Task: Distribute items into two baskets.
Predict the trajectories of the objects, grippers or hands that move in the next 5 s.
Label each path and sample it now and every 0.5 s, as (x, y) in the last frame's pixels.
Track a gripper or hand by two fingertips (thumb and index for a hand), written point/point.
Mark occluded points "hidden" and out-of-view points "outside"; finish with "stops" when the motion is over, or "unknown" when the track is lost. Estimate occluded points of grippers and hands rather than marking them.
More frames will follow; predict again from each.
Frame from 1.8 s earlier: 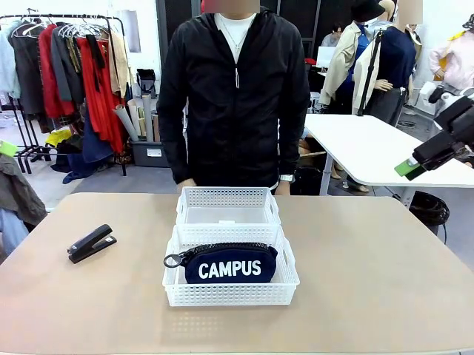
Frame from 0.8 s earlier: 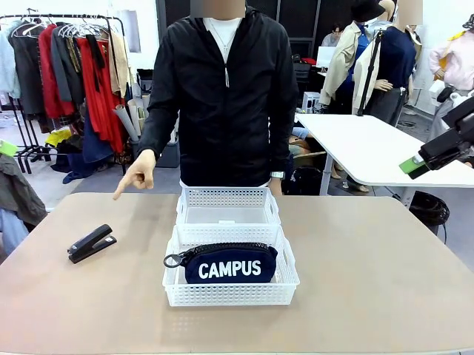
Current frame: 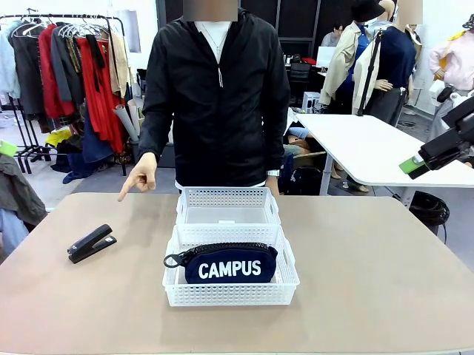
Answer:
black stapler: (92, 243) (92, 243) (92, 243) (92, 243) (92, 243) (92, 243) (92, 243) (92, 243) (92, 243) (91, 243) (85, 230)
hand on the left: (141, 188)/(119, 200) (139, 187)/(117, 200) (141, 187)/(119, 200) (144, 187)/(121, 199) (145, 186)/(123, 198) (147, 187)/(126, 200) (149, 189)/(129, 201) (149, 189)/(129, 202) (149, 189)/(128, 201) (147, 188)/(127, 199) (157, 195)/(141, 205)
robot's left gripper: (13, 153)/(1, 154) (24, 155)/(11, 156) (61, 166)/(47, 164) (75, 178)/(61, 172) (86, 200)/(75, 190) (94, 216)/(85, 205) (92, 233)/(85, 222) (90, 247)/(83, 235) (90, 252)/(83, 240) (89, 250)/(85, 244) (89, 249)/(86, 245)

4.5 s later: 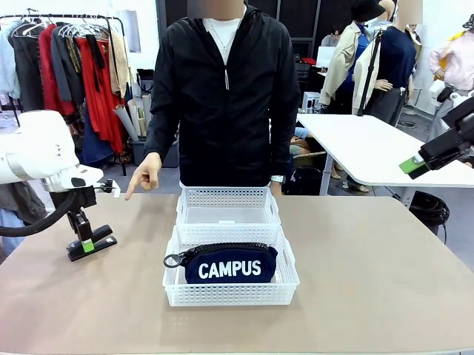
black stapler: (91, 243) (85, 230) (80, 218) (74, 206) (70, 187) (68, 184) (68, 184) (68, 184) (72, 183) (77, 182) (82, 181)
hand on the left: (147, 188)/(127, 199) (157, 195)/(141, 205) (166, 202)/(156, 211) (176, 209)/(170, 217) outside outside (243, 154)/(241, 147) (236, 151)/(228, 163) (231, 153)/(223, 170) (228, 156)/(221, 175) (225, 160)/(218, 179)
hand on the right: (267, 206)/(273, 214) (268, 205)/(273, 214) (268, 205)/(274, 213) (269, 204)/(274, 213) (275, 206)/(281, 215) (279, 208)/(285, 216) (278, 207)/(283, 216) (272, 204)/(278, 213) (269, 203)/(274, 212) (267, 203)/(272, 212) (265, 203)/(270, 212)
robot's left gripper: (89, 250)/(85, 244) (89, 249)/(86, 245) (88, 248)/(86, 244) (70, 213)/(69, 207) (64, 191)/(64, 184) (63, 192)/(62, 186) (63, 192)/(63, 186) (63, 192)/(63, 186) (63, 192)/(63, 186) (63, 192)/(63, 186) (75, 188)/(75, 182)

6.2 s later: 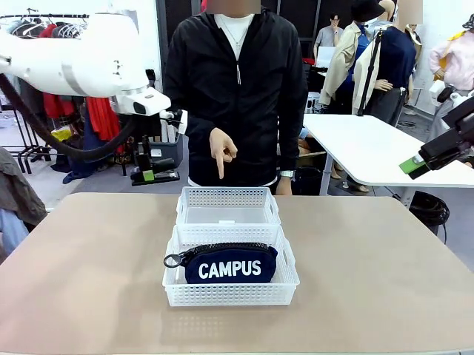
black stapler: (155, 173) (183, 177) (200, 183) (212, 189) (219, 199) (222, 209) (223, 214) stops
hand on the left: (230, 160)/(221, 178) (231, 159)/(222, 177) (231, 159)/(223, 177) (233, 159)/(225, 177) (235, 170)/(225, 185) (192, 198)/(186, 208) (187, 204)/(181, 213) (190, 206)/(184, 214) outside outside outside
robot's left gripper: (149, 178)/(149, 172) (178, 181)/(178, 175) (196, 187)/(197, 181) (208, 193)/(209, 187) (216, 203)/(216, 198) (219, 213)/(220, 207) (219, 216)/(220, 210) (218, 215)/(220, 203) (217, 206)/(219, 191) stops

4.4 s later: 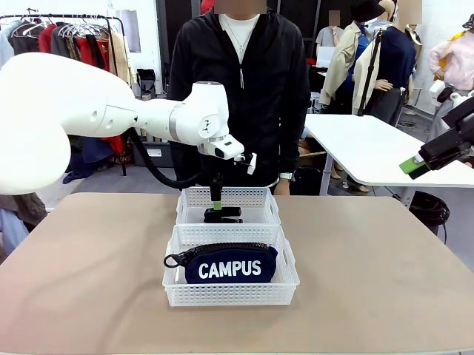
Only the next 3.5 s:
hand on the right: (273, 203)/(278, 212) (273, 203)/(278, 212) (272, 203)/(277, 212) (271, 204)/(277, 213) (271, 204)/(276, 213) (270, 204)/(275, 213) (268, 203)/(273, 212) (258, 197)/(262, 207)
robot's left gripper: (218, 207)/(220, 191) (218, 207)/(220, 191) (218, 207)/(220, 191) (204, 185)/(201, 170) (156, 160)/(144, 149) (110, 154)/(98, 146) (78, 154)/(69, 150) (79, 155)/(70, 151)

